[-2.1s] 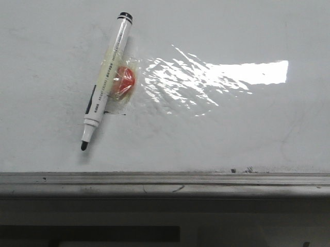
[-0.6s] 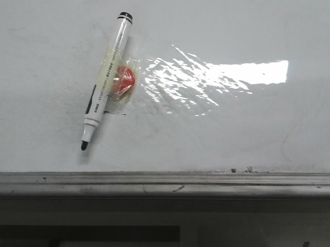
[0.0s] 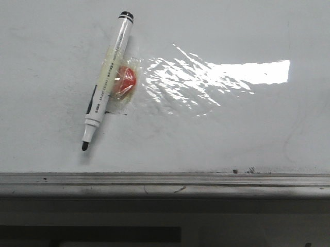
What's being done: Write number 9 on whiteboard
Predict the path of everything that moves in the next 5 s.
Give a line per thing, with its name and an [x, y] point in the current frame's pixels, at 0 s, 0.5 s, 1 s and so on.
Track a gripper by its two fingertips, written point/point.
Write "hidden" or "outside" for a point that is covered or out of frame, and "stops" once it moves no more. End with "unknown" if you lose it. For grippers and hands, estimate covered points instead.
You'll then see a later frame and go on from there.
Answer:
white marker with taped red magnet: [109, 81] [109, 81] [109, 81] [115, 55] [123, 23] [136, 8] [153, 3] [188, 0] [211, 0] [224, 0] [232, 0]
left gripper: outside [16, 65]/[0, 75] [95, 81]/[61, 89] [114, 79]/[83, 78] [113, 72]/[90, 59] [103, 51]/[83, 38] [88, 21]/[66, 16] outside outside outside outside

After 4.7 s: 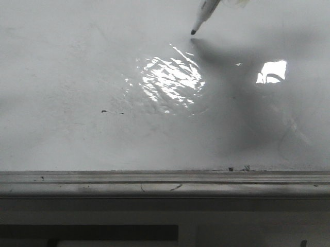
white marker with taped red magnet: [231, 0] [232, 0] [234, 0] [235, 0] [247, 49] [241, 42] [200, 12] [183, 21] [178, 36] [157, 69] [94, 81]
left gripper: outside outside outside outside outside [8, 13]/[0, 0] [105, 108]/[94, 75] [163, 132]/[141, 98] [177, 121]/[145, 93] [154, 163]/[126, 136] [102, 127]/[77, 116]
right gripper: outside outside outside outside [223, 89]/[245, 85] [200, 48]/[226, 39] [155, 14]/[183, 2] [135, 20]/[166, 8] [125, 33]/[160, 20] outside outside

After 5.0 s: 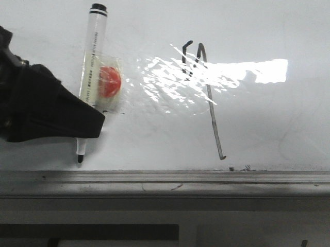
white marker with taped red magnet: [94, 81] [99, 41] [100, 41] [107, 71] stops
left gripper: [102, 127]/[77, 116] [109, 83]/[85, 77] [110, 82]/[86, 77] [126, 80]/[92, 82] [32, 0]/[0, 0] outside outside outside outside outside outside

